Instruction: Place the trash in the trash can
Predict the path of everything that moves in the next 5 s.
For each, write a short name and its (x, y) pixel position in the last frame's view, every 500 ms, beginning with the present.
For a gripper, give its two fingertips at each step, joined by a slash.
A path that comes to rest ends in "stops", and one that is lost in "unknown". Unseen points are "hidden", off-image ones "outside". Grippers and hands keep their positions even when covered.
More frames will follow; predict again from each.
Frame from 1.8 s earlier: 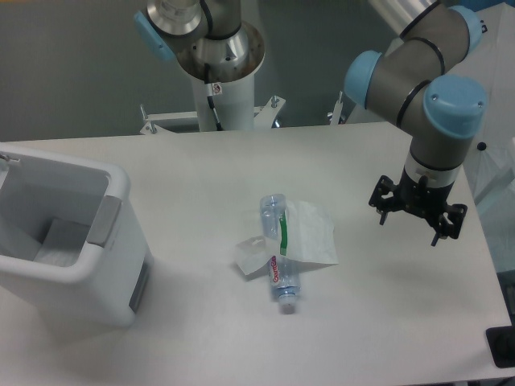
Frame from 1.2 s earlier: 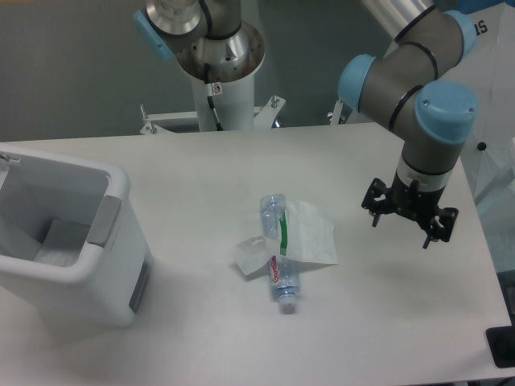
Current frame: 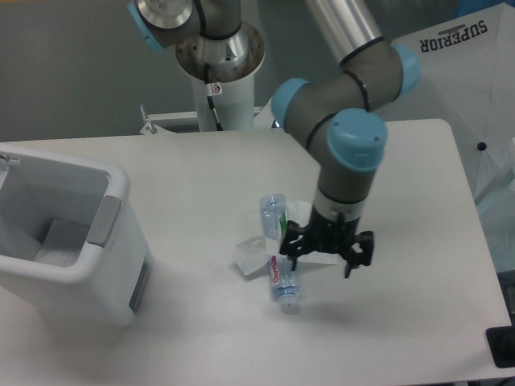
white plastic wrapper with green stripe: (295, 238) (295, 238) (295, 238) (292, 238) (290, 245) (291, 261) (280, 251) (213, 222) (127, 189) (54, 171) (36, 179)
gripper: (343, 274)/(295, 266) (303, 265)/(257, 262) (299, 253)/(258, 251) (282, 251)/(274, 251) (279, 252)/(279, 252) (307, 263)/(307, 263) (311, 255)/(311, 255) (244, 227)/(244, 227) (140, 188)/(140, 188) (44, 130)/(44, 130) (21, 138)/(21, 138)

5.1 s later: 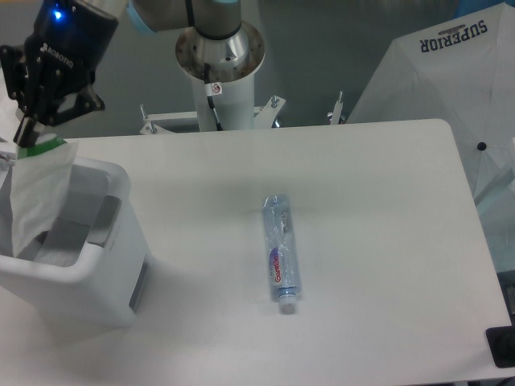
white plastic wrapper with green stripe: (35, 182) (61, 221) (63, 236) (64, 244) stops
gripper: (22, 143)/(19, 140) (68, 162)/(7, 124) (141, 181)/(77, 152) (254, 218)/(193, 203) (314, 264)/(260, 261) (333, 288)/(284, 288) (325, 298)/(279, 299) (316, 299)/(272, 300) (304, 299)/(269, 298) (298, 297)/(274, 296) (285, 298)/(268, 297)

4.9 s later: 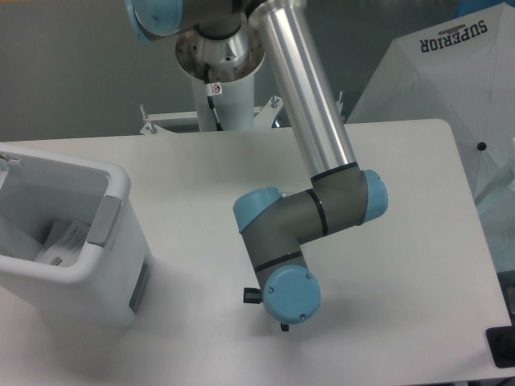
clear plastic water bottle: hidden hidden (245, 275) (232, 289) (193, 278) (128, 248) (66, 218) (40, 208) (43, 221) (52, 228) (53, 229)
gripper: (288, 298)/(271, 297) (270, 297)/(256, 297) (249, 302)/(233, 301) (238, 334)/(218, 331) (193, 310)/(171, 304) (127, 263)/(102, 252) (36, 219)/(12, 205) outside outside (40, 249)/outside (77, 248)/(17, 208)

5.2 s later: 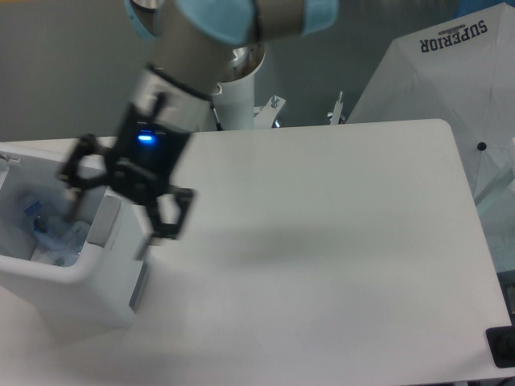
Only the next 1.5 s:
gripper: (122, 254)/(59, 218) (299, 256)/(237, 237) (389, 251)/(336, 244) (415, 251)/(366, 243)

